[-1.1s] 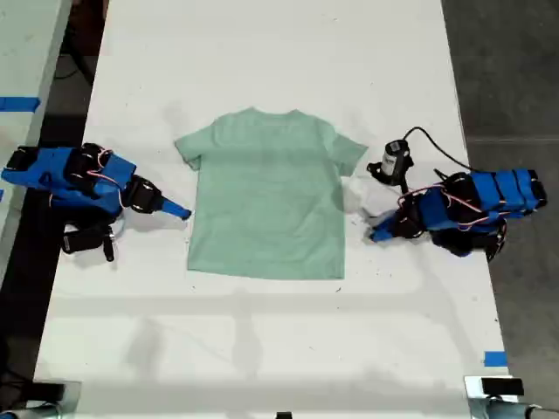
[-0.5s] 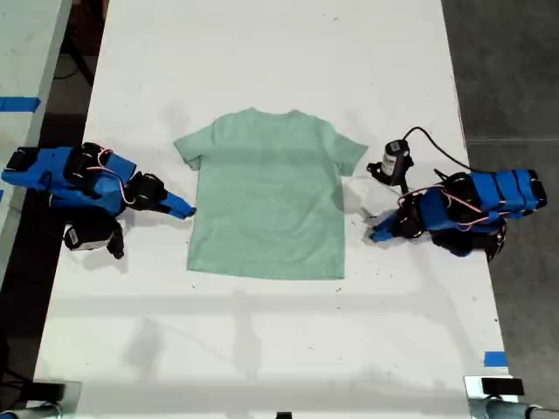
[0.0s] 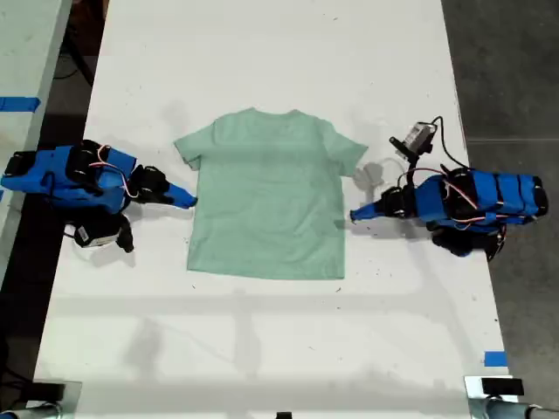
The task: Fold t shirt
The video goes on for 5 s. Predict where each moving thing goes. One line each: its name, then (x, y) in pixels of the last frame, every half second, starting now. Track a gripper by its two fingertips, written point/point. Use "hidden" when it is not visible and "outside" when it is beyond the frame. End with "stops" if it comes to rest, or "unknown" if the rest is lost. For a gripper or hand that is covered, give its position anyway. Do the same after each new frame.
robot's left gripper: (193, 206)/(194, 205) (194, 183)/(194, 183) (194, 183)/(194, 183) (194, 183)/(194, 183) (194, 183)/(194, 183) (194, 184)/(194, 184) (193, 169)/(193, 168) stops
robot's right gripper: (358, 214)/(355, 213) (383, 148)/(365, 139) (362, 144)/(360, 143) (314, 135)/(313, 135) (283, 161)/(267, 161) (339, 142)/(329, 141) (372, 208)/(371, 208) (377, 205)/(374, 205) stops

